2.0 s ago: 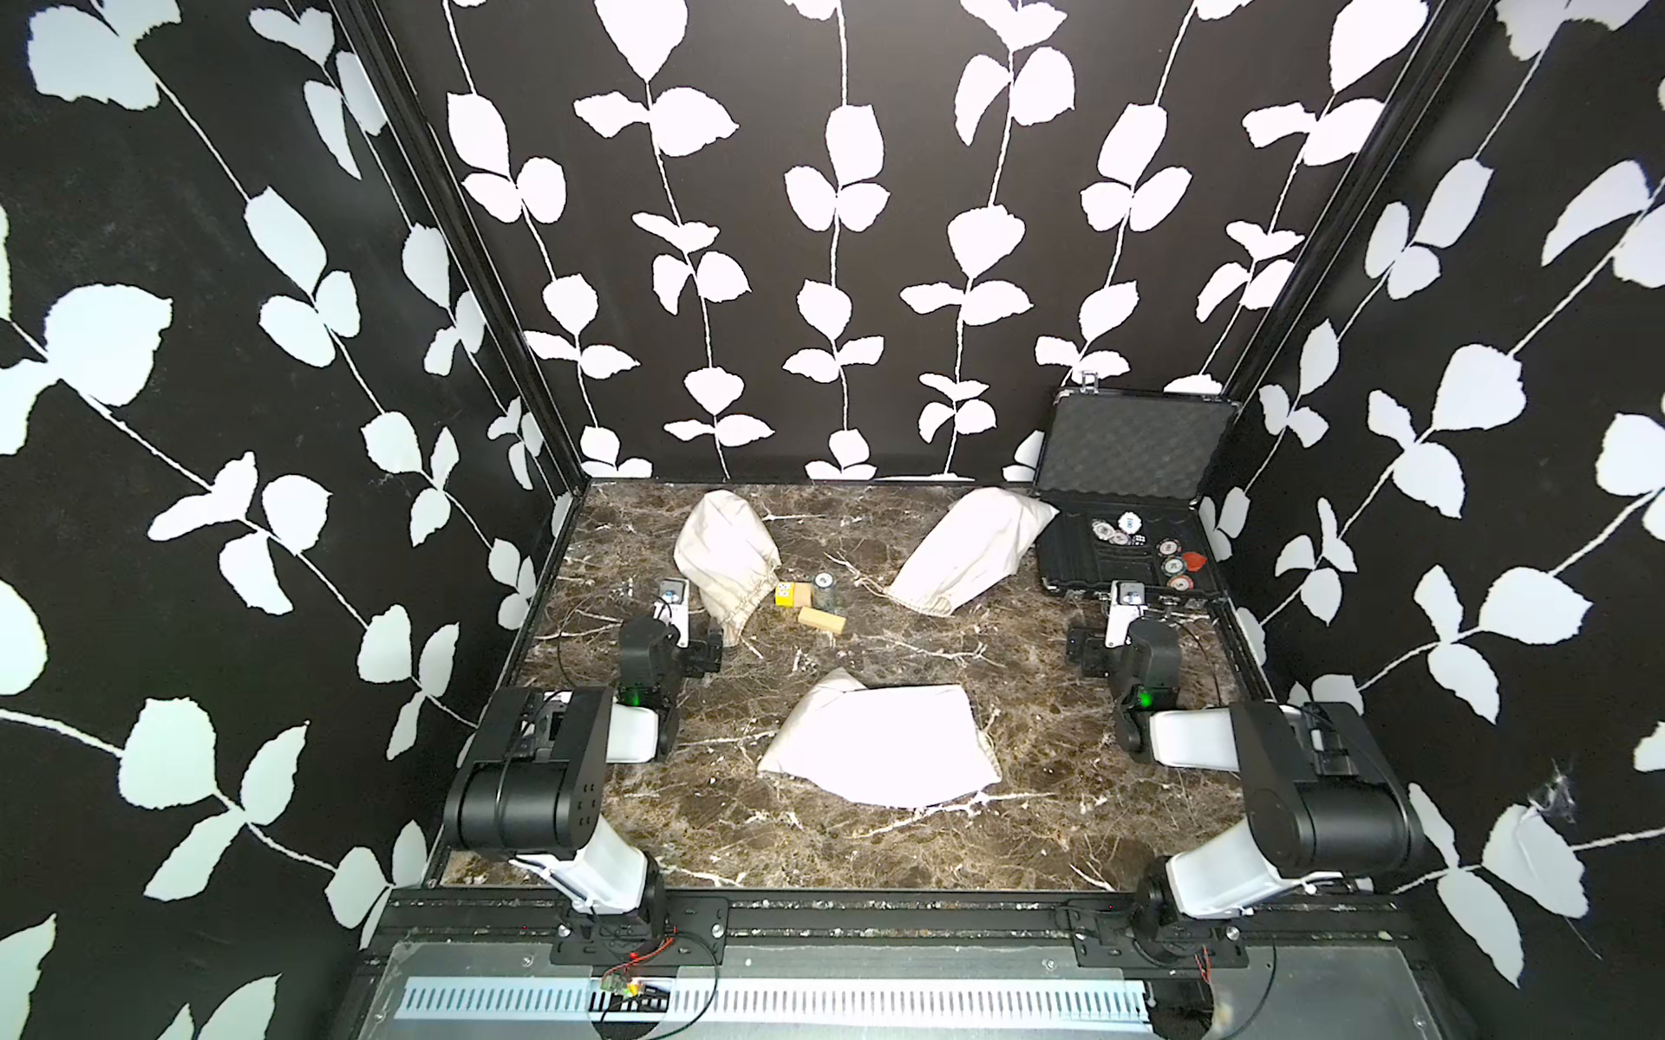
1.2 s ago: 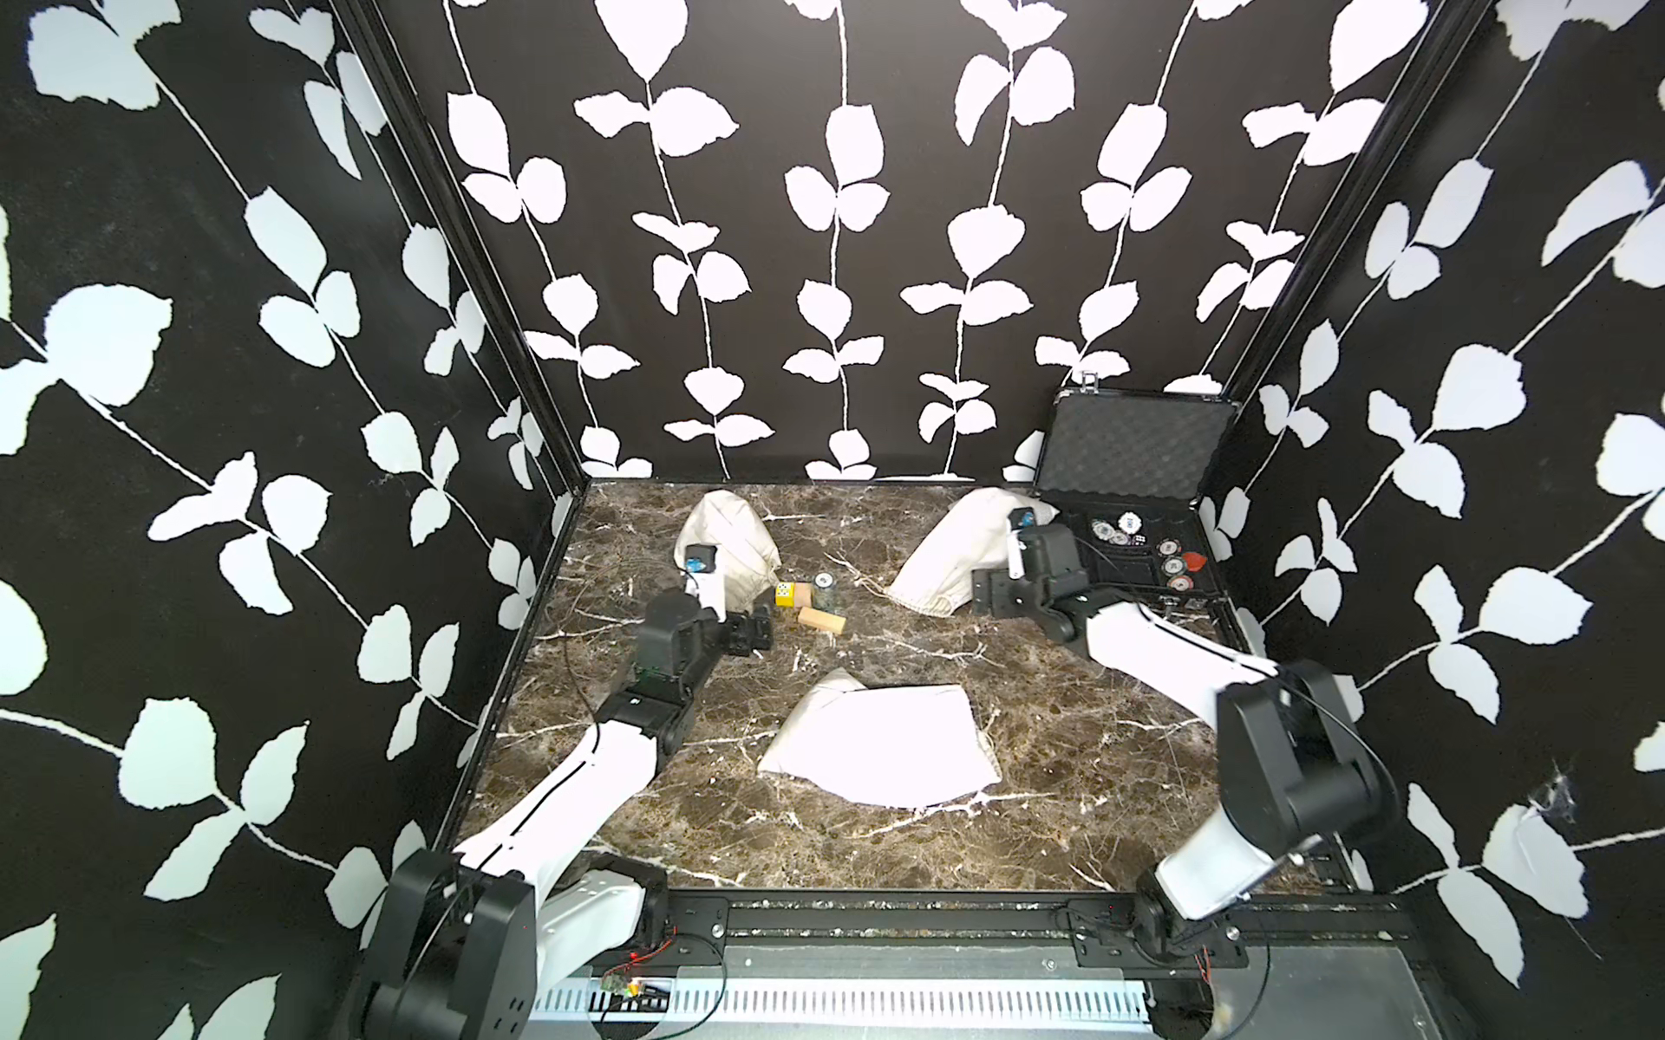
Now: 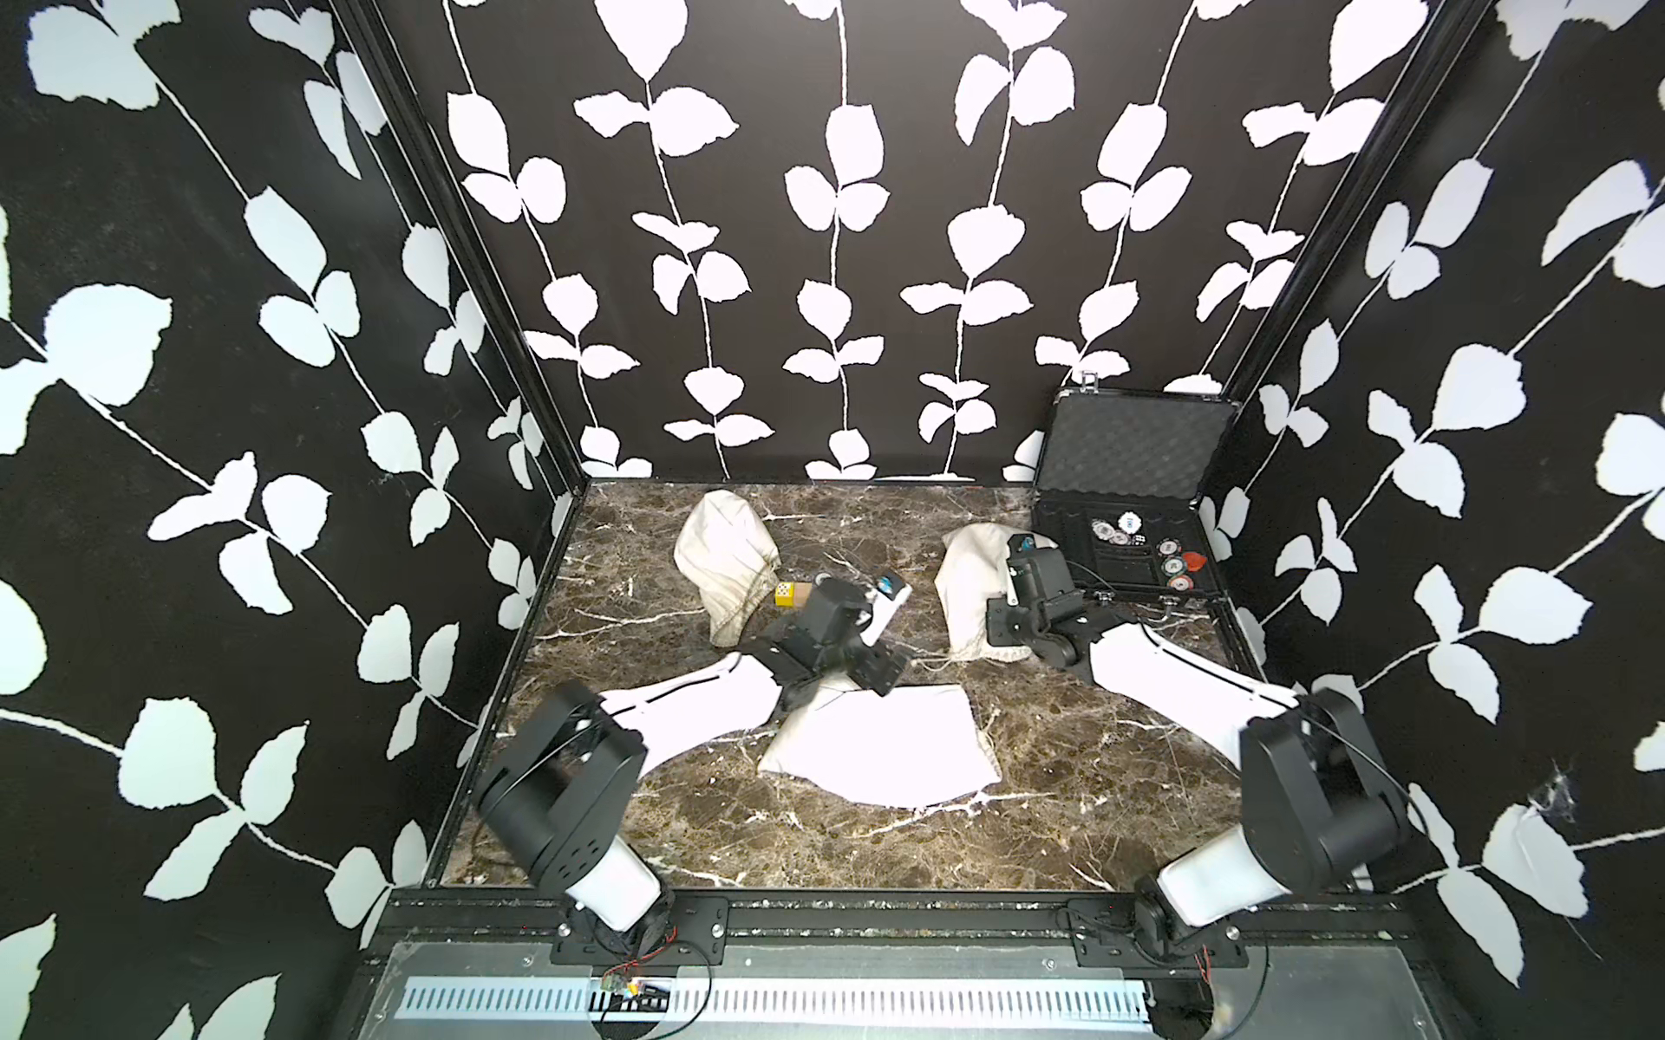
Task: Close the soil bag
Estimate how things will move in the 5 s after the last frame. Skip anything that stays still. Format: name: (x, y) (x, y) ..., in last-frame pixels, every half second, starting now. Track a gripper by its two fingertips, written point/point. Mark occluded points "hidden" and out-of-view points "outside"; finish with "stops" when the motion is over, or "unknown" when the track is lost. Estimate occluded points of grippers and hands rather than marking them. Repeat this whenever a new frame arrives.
cream drawstring cloth bag: (983, 590) (985, 585) (987, 582) (991, 582) (994, 580) (989, 585) (989, 567) (914, 591) (921, 595) (937, 595) (959, 595)
robot's left gripper: (862, 613)/(910, 654) (919, 627)/(953, 674) (946, 647)/(970, 683) (957, 654)/(957, 655) (965, 545)/(965, 546) (962, 545)/(962, 546) (866, 477)/(867, 478) (879, 450)/(880, 450) (880, 447)/(881, 448) (845, 449)/(846, 449) (843, 436)/(844, 436)
robot's right gripper: (1002, 610)/(1003, 610) (1013, 593)/(1014, 593) (1006, 587)/(1007, 587) (1018, 579)/(1018, 579) (1031, 563)/(1086, 552) (965, 568)/(1005, 537) (1024, 536)/(1037, 531) (938, 539)/(981, 507) (857, 500)/(884, 474) (923, 498)/(929, 494) (972, 466)/(980, 461)

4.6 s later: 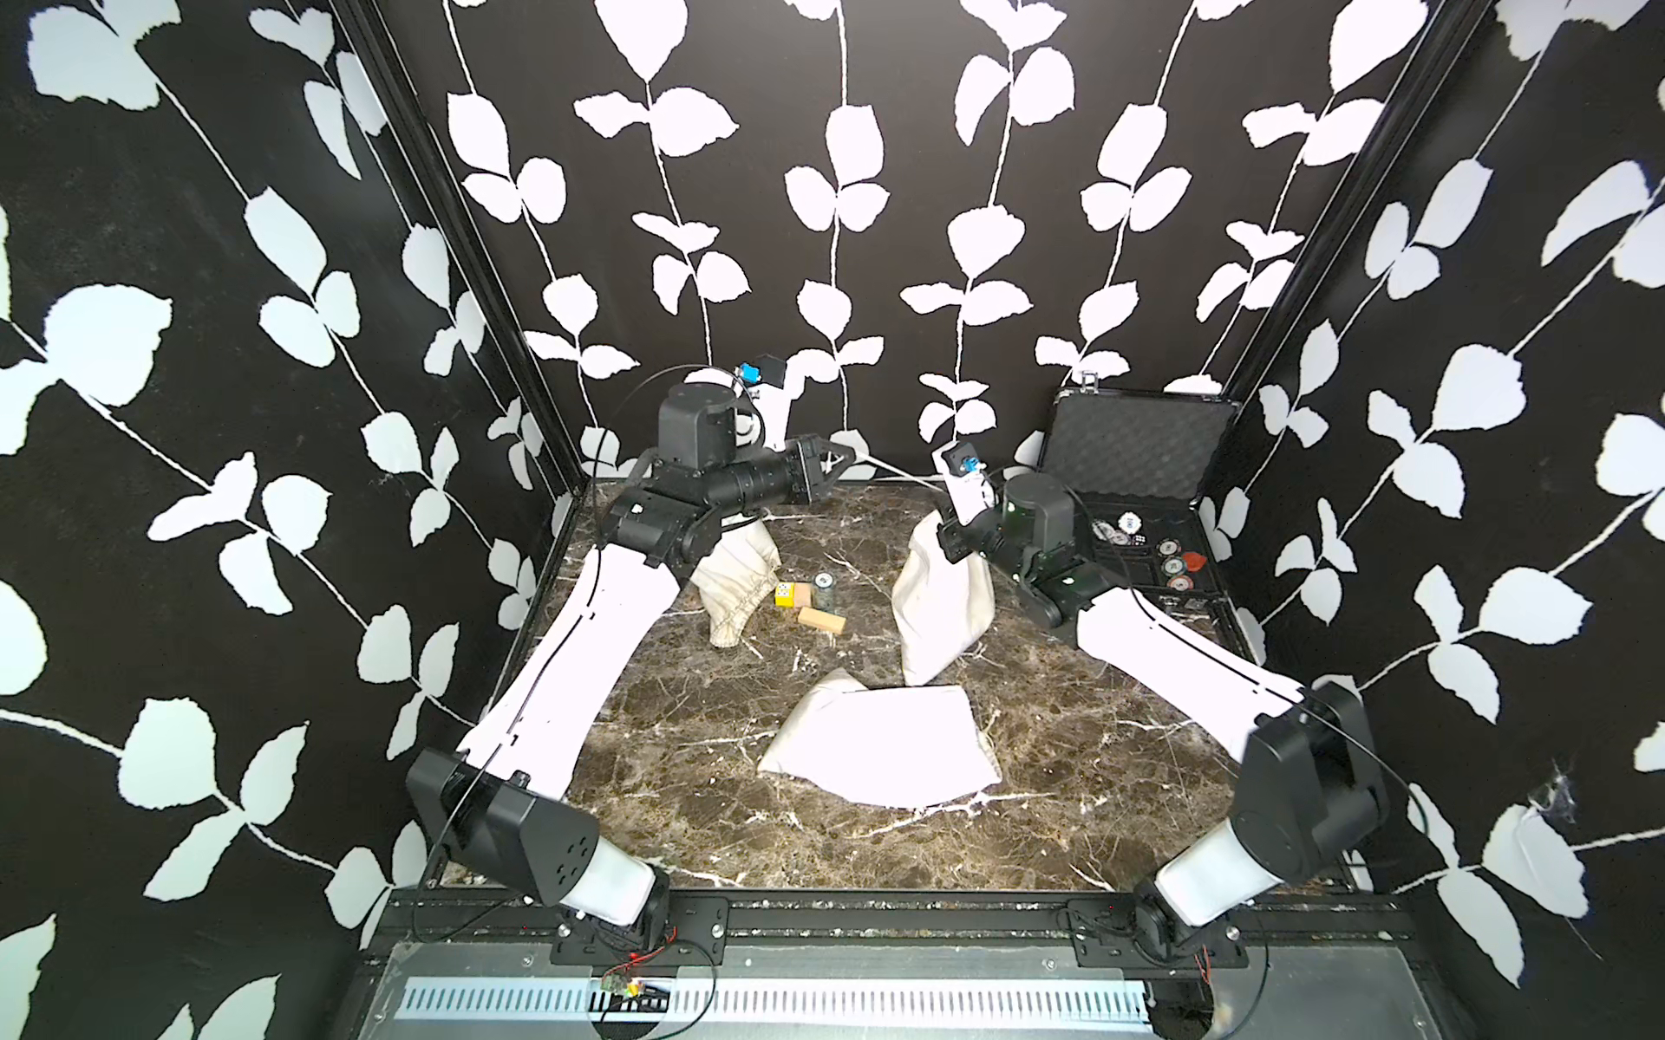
cream drawstring cloth bag: (942, 595) (965, 595) (965, 564) (989, 558) (958, 574) (941, 584) (948, 585) (956, 580) (959, 580) (965, 577) (982, 577)
robot's left gripper: (846, 449)/(847, 449) (843, 469)/(843, 469) (821, 461)/(822, 460) (797, 493)/(798, 492) (777, 463)/(778, 463) (775, 455)/(776, 455) (769, 456)/(770, 456) (770, 490)/(771, 490) (777, 485)/(778, 485) (803, 475)/(804, 475) (830, 525)/(843, 526)
robot's right gripper: (935, 494)/(941, 490) (959, 498)/(968, 492) (979, 471)/(990, 464) (1023, 563)/(1027, 561) (932, 571)/(970, 540) (831, 536)/(859, 496) (859, 505)/(859, 503) (890, 510)/(893, 506) (914, 498)/(918, 493) (951, 446)/(956, 442) (1004, 526)/(1027, 515)

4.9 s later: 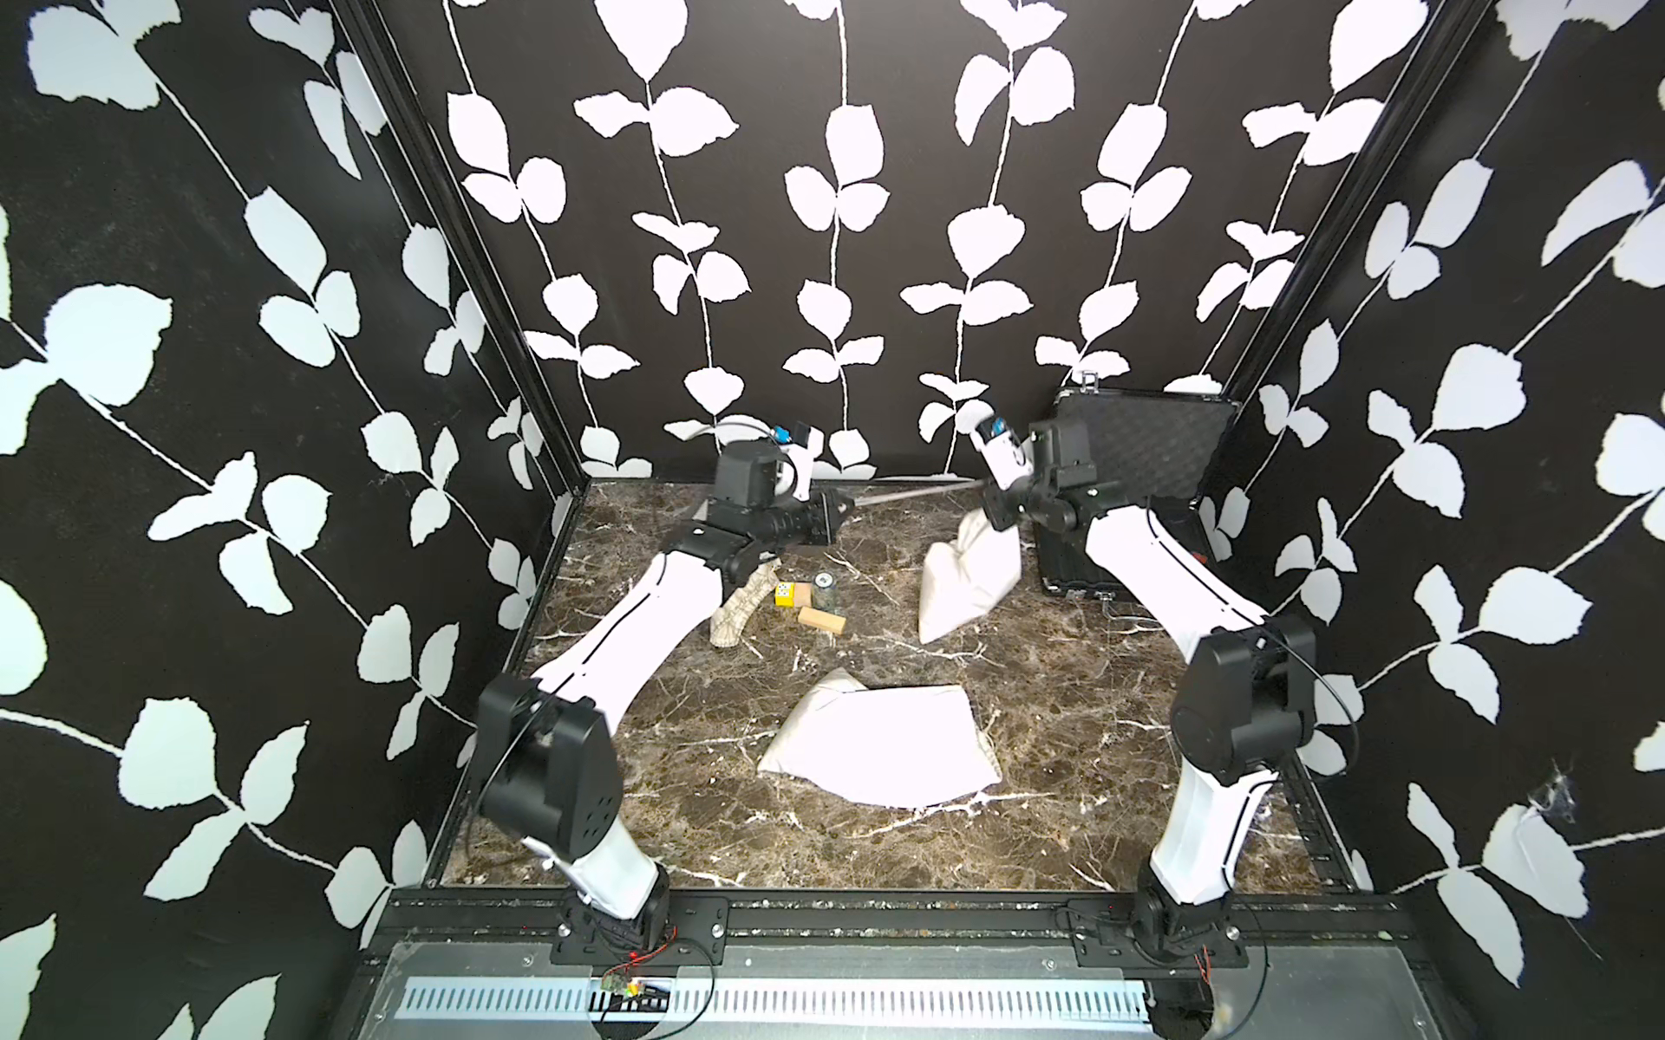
cream drawstring cloth bag: (970, 572) (1001, 581) stops
white drawstring cloth bag: (882, 741) (882, 741) (880, 741) (876, 741) (873, 740) (870, 737) (867, 727) (866, 725) (866, 725) (866, 725) (875, 686)
robot's left gripper: (845, 503)/(846, 503) (835, 557)/(885, 582) (900, 700)/(937, 749) (883, 718)/(922, 763) (880, 719)/(923, 760) (875, 715)/(921, 750) (854, 635)/(908, 666) (855, 684)/(898, 713) (850, 702)/(892, 732) (849, 702)/(892, 732) (845, 652)/(896, 683)
robot's right gripper: (986, 489)/(995, 484) (1064, 550)/(1130, 535) (1067, 644)/(1134, 639) (1006, 730)/(1050, 721) (976, 716)/(998, 713) (980, 711)/(981, 711) (975, 553)/(975, 553) (972, 677)/(999, 671) (948, 691)/(974, 688) (954, 696)/(955, 696) (957, 613)/(957, 613)

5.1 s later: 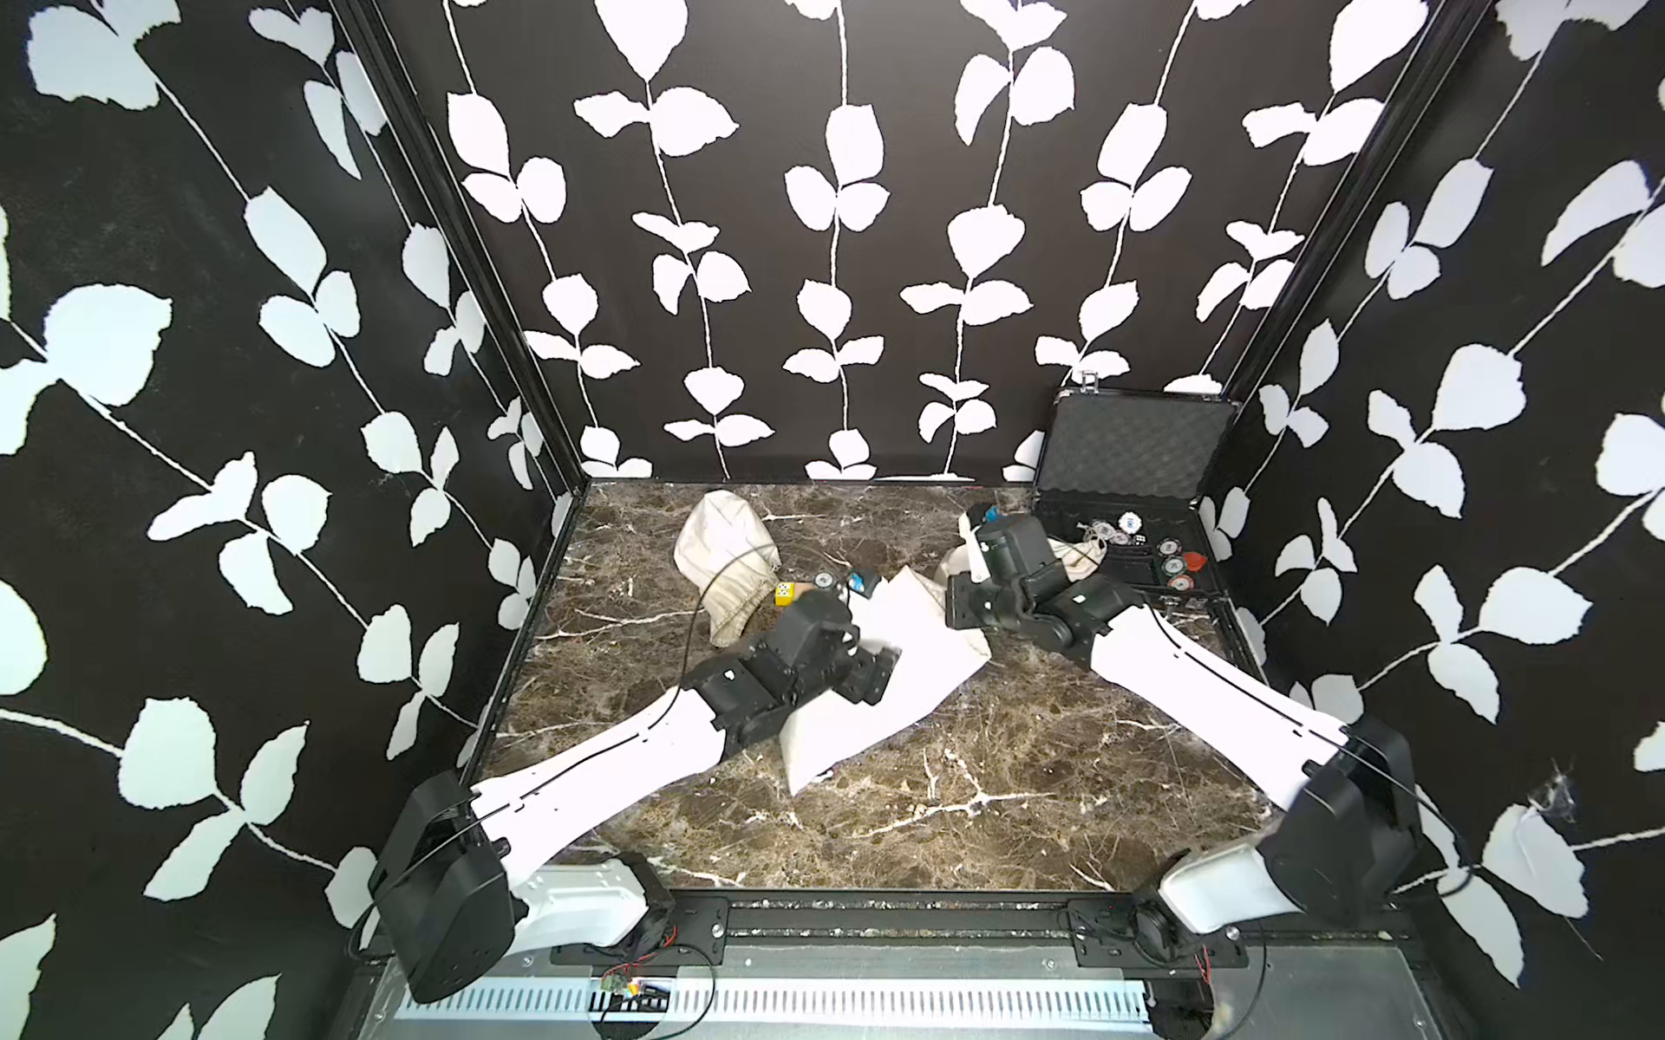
white drawstring cloth bag: (877, 676) (925, 616) (917, 620) (915, 623) (913, 625) (910, 628) (905, 631) (949, 604) (981, 600) (963, 636) (958, 639)
robot's left gripper: (844, 621)/(896, 652) (845, 518)/(886, 539) (876, 505)/(906, 519) (886, 495)/(909, 503) (895, 505)/(897, 506) (900, 478)/(901, 478) (871, 457)/(871, 457) (759, 421)/(759, 421) (764, 457)/(765, 457) (769, 477)/(770, 477) (760, 464)/(761, 464)
robot's right gripper: (951, 591)/(951, 591) (911, 511)/(911, 511) (892, 521)/(892, 521) (881, 528)/(881, 528) (877, 529)/(877, 529) (870, 541)/(902, 509) (885, 521)/(903, 508) (971, 560)/(978, 556) (1015, 597)/(1022, 592) (905, 597)/(947, 563) (826, 574)/(862, 529)

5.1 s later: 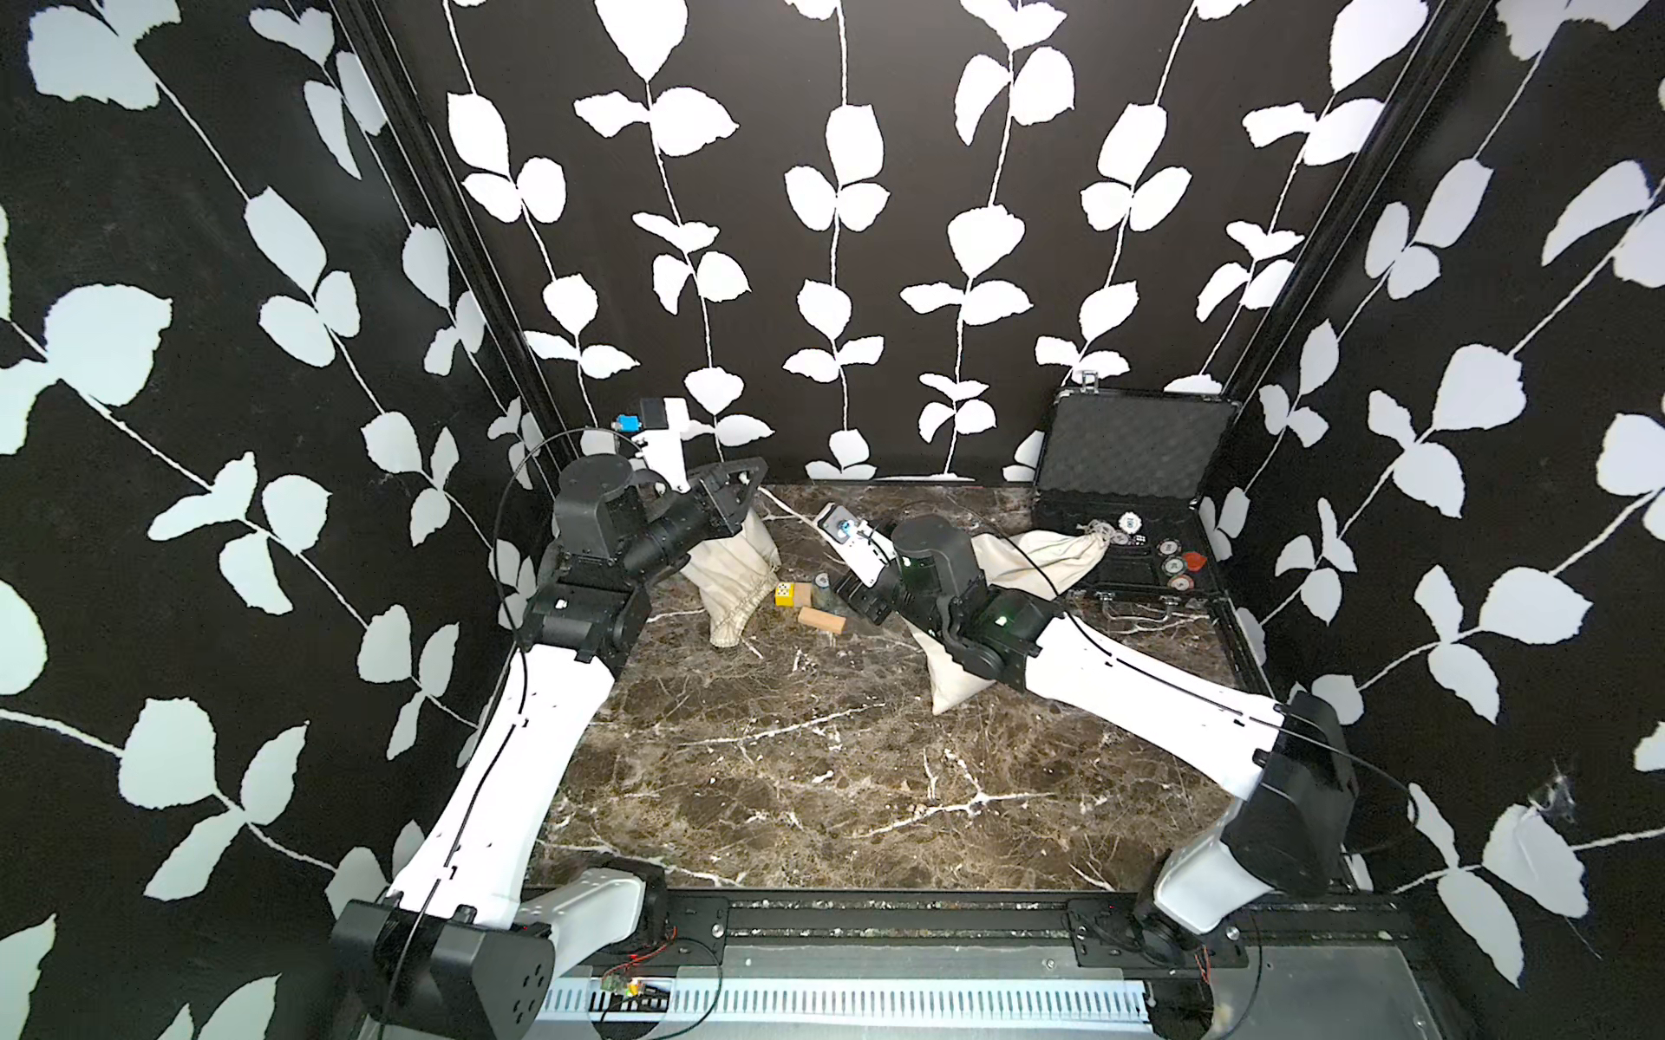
white drawstring cloth bag: (957, 640) (963, 640) (958, 647) (952, 655) (985, 629) (979, 627) (937, 653) (939, 655) (958, 661) (978, 668) (1003, 673)
robot's left gripper: (760, 464)/(761, 464) (753, 497)/(754, 497) (761, 513)/(762, 513) (780, 536)/(781, 536) (774, 520)/(774, 520) (697, 507)/(697, 507) (701, 513)/(702, 512) (697, 503)/(698, 502) (699, 528)/(700, 528) (736, 571)/(736, 571) (849, 641)/(852, 641)
robot's right gripper: (828, 565)/(860, 526) (905, 559)/(909, 555) (966, 552)/(969, 549) (976, 564)/(981, 560) (1004, 568)/(1014, 561) (1148, 603)/(1148, 603) (968, 616)/(999, 595) (802, 596)/(827, 558) (853, 591)/(855, 586) (939, 588)/(943, 584) (1033, 636)/(1038, 633)

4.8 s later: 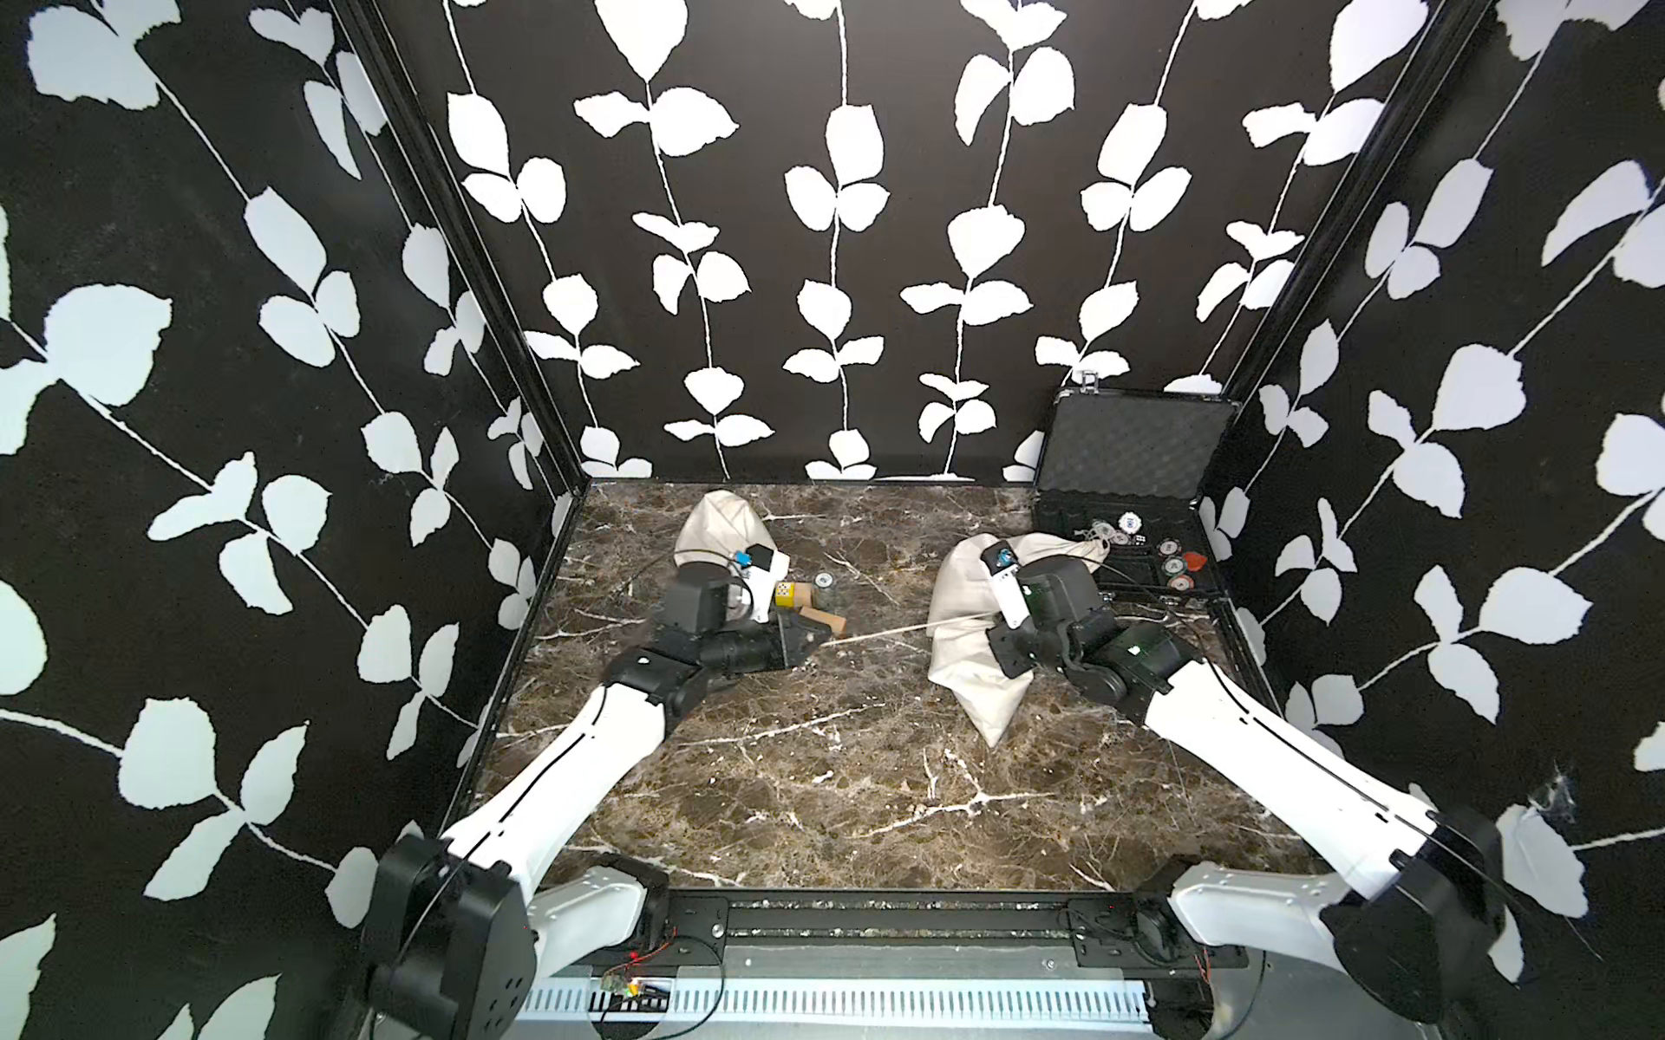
white drawstring cloth bag: (986, 671) (1035, 679) stops
crumpled beige cloth bag: (726, 562) (726, 562) (726, 562) (727, 575) (703, 613) (756, 600) (854, 626) (879, 632) (879, 632) (890, 634) (900, 629)
robot's left gripper: (819, 632)/(819, 632) (735, 621)/(781, 612) (691, 567)/(747, 551) (724, 601)/(725, 601) (705, 587)/(707, 587) (841, 586)/(842, 586) (913, 618)/(914, 618) (916, 610)/(917, 611) (916, 614)/(918, 615) (889, 593)/(908, 599) (835, 561)/(874, 580)
robot's right gripper: (1007, 619)/(1012, 617) (1104, 642)/(1141, 631) (1089, 631)/(1164, 618) (1061, 630)/(1131, 614) (974, 640)/(1029, 604) (954, 641)/(1007, 598) (946, 655)/(978, 625) (918, 643)/(943, 621) (914, 618)/(916, 617) (930, 602)/(931, 601) (917, 565)/(918, 565)

